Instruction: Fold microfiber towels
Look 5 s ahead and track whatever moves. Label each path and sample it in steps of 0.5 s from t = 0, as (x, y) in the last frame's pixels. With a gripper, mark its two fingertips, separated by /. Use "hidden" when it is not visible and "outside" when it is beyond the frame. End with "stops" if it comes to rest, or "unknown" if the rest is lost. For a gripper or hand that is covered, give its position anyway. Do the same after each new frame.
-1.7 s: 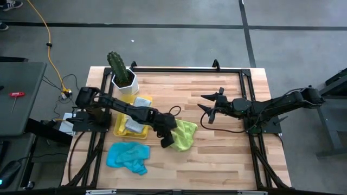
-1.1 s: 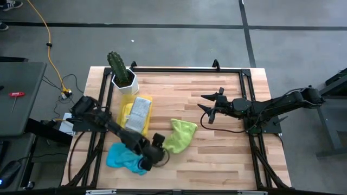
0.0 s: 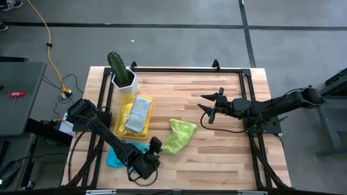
green microfiber towel: (178, 137) (178, 137) (178, 137) (179, 137) (179, 133) (179, 125) stops
robot's left gripper: (163, 150)/(160, 156) (163, 141)/(163, 147) (157, 144)/(158, 151) (157, 144)/(158, 148) (158, 138)/(158, 138) (174, 116)/(174, 116) (169, 115)/(169, 115) (166, 113)/(166, 113) stops
robot's right gripper: (198, 104)/(201, 96) (198, 104)/(201, 96) (198, 104)/(201, 96) (198, 104)/(201, 96) (198, 104)/(201, 96) (198, 105)/(201, 97) (197, 114)/(199, 106) (185, 126)/(185, 118) (186, 132)/(186, 125) stops

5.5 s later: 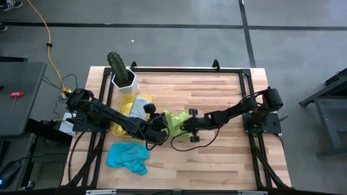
green microfiber towel: (177, 123) (176, 113) (188, 85) (195, 81) (196, 92) (194, 102) (191, 109) (191, 112) (191, 115) (191, 118) (190, 121)
robot's left gripper: (165, 113)/(165, 113) (162, 95)/(162, 95) (164, 66)/(164, 66) (175, 68)/(175, 68) (178, 94)/(178, 94) (173, 122)/(173, 122) (169, 127)/(169, 127) (169, 135)/(169, 137) (171, 128)/(172, 132) (174, 137)/(175, 140) (175, 145)/(175, 148)
robot's right gripper: (185, 128)/(185, 126) (198, 110)/(198, 110) (218, 85)/(218, 85) (226, 75)/(226, 75) (221, 98)/(221, 98) (217, 117)/(217, 117) (217, 126)/(217, 126) (217, 131)/(217, 131) (215, 133)/(215, 133) stops

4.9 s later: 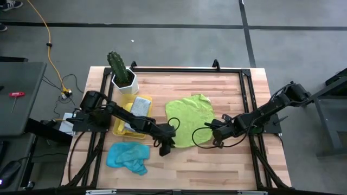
robot's left gripper: (175, 144)/(175, 147) (175, 146)/(175, 149) (175, 147)/(174, 151) (175, 149)/(175, 153) (173, 147)/(173, 147) (168, 138)/(168, 138) (167, 143)/(167, 143) (167, 149)/(167, 149) stops
robot's right gripper: (215, 133)/(215, 133) (215, 133)/(215, 133) (214, 133)/(214, 133) (214, 133)/(214, 133) (214, 134)/(214, 134) (216, 143)/(216, 143) (216, 148)/(216, 148) (215, 148)/(215, 146) (215, 141)/(217, 135) (207, 112)/(208, 110) (201, 105)/(201, 105)

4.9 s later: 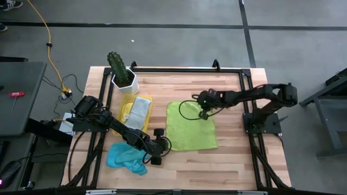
robot's right gripper: (201, 106)/(201, 106) (203, 105)/(203, 105) (211, 101)/(211, 101) (210, 100)/(210, 100) (208, 104)/(208, 104) (219, 98)/(219, 98) (210, 125)/(210, 125) (211, 143)/(211, 143) (220, 151)/(220, 146) stops

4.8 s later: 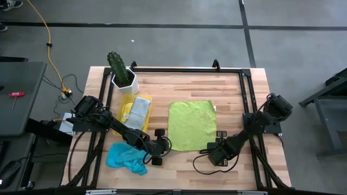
green microfiber towel: (193, 126) (193, 127) (192, 129) (191, 124) (191, 120) (191, 117) stops
robot's left gripper: (169, 149)/(169, 149) (169, 149)/(169, 149) (168, 151)/(168, 151) (168, 129)/(168, 129) (169, 113)/(169, 113) (170, 107)/(170, 107) (169, 107)/(170, 107) (170, 112)/(171, 117) (170, 122)/(170, 128) (169, 125)/(169, 130) (168, 125)/(168, 130)
robot's right gripper: (218, 152)/(218, 145) (218, 150)/(218, 148) (215, 154)/(215, 154) (216, 134)/(216, 134) (217, 114)/(217, 114) (215, 109)/(215, 109) (214, 109)/(214, 109) (213, 112)/(215, 106) (210, 124)/(212, 118) (207, 129)/(208, 123) (212, 130)/(213, 124)

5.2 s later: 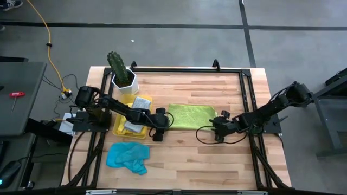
green microfiber towel: (192, 117) (192, 118) (192, 118) (192, 118) (190, 123) (189, 121) (189, 122) (189, 142) (190, 139) stops
robot's left gripper: (168, 125)/(168, 130) (168, 125)/(168, 130) (168, 125)/(168, 130) (168, 126)/(168, 130) (164, 129)/(164, 130) (165, 127)/(165, 127) (164, 126)/(164, 126) (165, 150)/(165, 150) (166, 134)/(166, 134) (166, 132)/(166, 133) (162, 127)/(163, 132)
robot's right gripper: (213, 130)/(215, 124) (208, 132)/(208, 126) (214, 134)/(215, 128) (214, 132)/(215, 129) (213, 134)/(213, 134) (211, 129)/(211, 129) (213, 132)/(213, 132) (216, 150)/(216, 150) (215, 140)/(215, 140) (214, 139)/(214, 138) (216, 135)/(219, 131)

